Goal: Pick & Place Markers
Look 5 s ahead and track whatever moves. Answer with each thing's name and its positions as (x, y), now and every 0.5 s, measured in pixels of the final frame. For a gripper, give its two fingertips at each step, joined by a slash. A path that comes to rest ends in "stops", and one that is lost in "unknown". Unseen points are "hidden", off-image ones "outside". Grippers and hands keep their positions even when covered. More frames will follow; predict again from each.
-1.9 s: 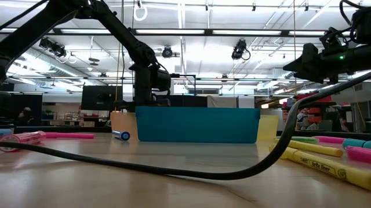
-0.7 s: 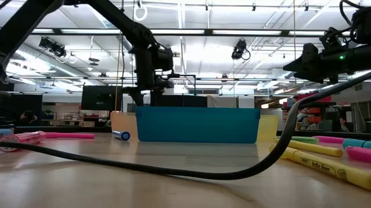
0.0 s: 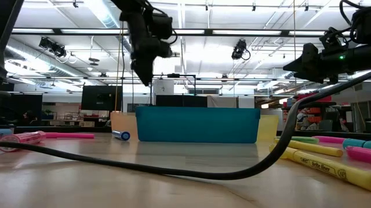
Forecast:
robot's left gripper: (146, 85)/(149, 81) (146, 75)/(142, 66) (135, 73)/(129, 62) (113, 84)/(105, 75) (87, 95)/(77, 88) (82, 97)/(72, 90) (86, 114)/(78, 109) (88, 130)/(80, 127) (91, 138)/(83, 139) (86, 140)/(86, 140) (88, 137)/(88, 137)

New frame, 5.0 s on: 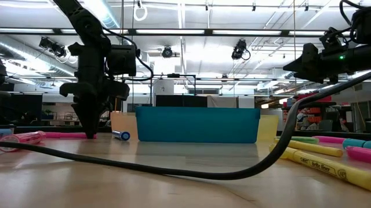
pink marker: (67, 135) (67, 113) (74, 98) (82, 82) (97, 74) (123, 79) (149, 83) (171, 94) hidden hidden hidden
robot's left gripper: (88, 137)/(88, 137) (98, 114)/(98, 114) (110, 88)/(110, 88) (110, 74)/(110, 74) (116, 75)/(116, 75) (146, 76)/(146, 76) (171, 82)/(171, 82) (197, 93)/(197, 93) (202, 107)/(202, 107) (206, 121)/(206, 121) (208, 131)/(208, 131)

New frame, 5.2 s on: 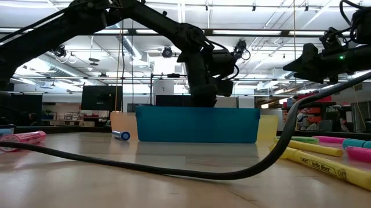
robot's left gripper: (208, 131)/(209, 131) (209, 132)/(210, 130) (205, 119)/(206, 117) (190, 102)/(190, 98) (182, 96)/(178, 90) (170, 106)/(164, 100) (149, 98)/(139, 95) (127, 104)/(112, 102) (129, 105)/(114, 103) (126, 119)/(110, 118) (122, 131)/(106, 132)

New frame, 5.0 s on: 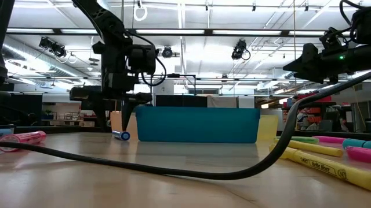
blue marker: (121, 135) (121, 135) (122, 134) (126, 124) (141, 109) (141, 106) (161, 75) (189, 34) hidden hidden hidden
teal plastic bin: (198, 124) (198, 124) (198, 124) (201, 124) (229, 125) (240, 125) stops
yellow marker: (310, 147) (310, 147) (310, 147) (310, 147) (323, 150) stops
robot's left gripper: (122, 131)/(106, 132) (116, 139)/(100, 139) (106, 139)/(102, 139) (110, 129)/(106, 128) (132, 113)/(129, 112) (126, 114)/(122, 113) (148, 87)/(145, 85) (183, 45)/(182, 42) outside outside outside
robot's right gripper: (283, 70)/(293, 77) (283, 70)/(293, 77) (283, 70)/(293, 77) (283, 70)/(293, 77) (283, 69)/(293, 76) (283, 67)/(293, 75) (280, 71)/(289, 79) (276, 88)/(281, 95) (275, 84)/(280, 92) (272, 70)/(278, 79) (259, 14)/(262, 27)

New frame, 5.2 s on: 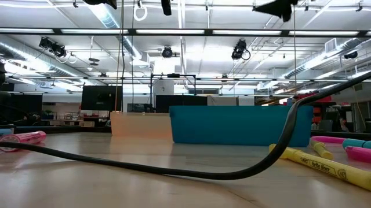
blue marker: hidden hidden hidden hidden hidden hidden hidden hidden (219, 42) (233, 65) (245, 82)
robot's left gripper: outside outside outside outside outside outside outside (185, 2)/outside stops
robot's right gripper: outside/(252, 10) outside outside outside outside outside outside (213, 13)/(214, 15) (216, 41)/(218, 43) (227, 63)/(230, 64) (239, 85)/(242, 86)

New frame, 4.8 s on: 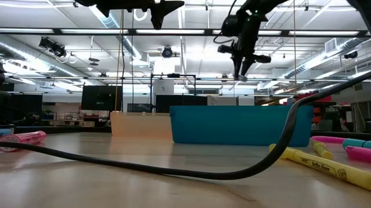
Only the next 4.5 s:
blue marker: (242, 79) (249, 86) hidden hidden hidden hidden hidden hidden hidden hidden
robot's left gripper: (184, 2)/outside (184, 2)/outside (184, 2)/outside (184, 1)/outside (184, 2)/outside (184, 2)/outside (184, 2)/outside (184, 1)/outside (184, 2)/outside outside
robot's right gripper: (237, 79)/(239, 79) (245, 88)/(247, 88) (248, 107)/(250, 107) (253, 125)/(256, 125) (250, 126)/(259, 127) (248, 126)/(258, 126) (239, 100)/(247, 101) (245, 80)/(253, 81) (239, 68)/(247, 70) (233, 66)/(240, 68)

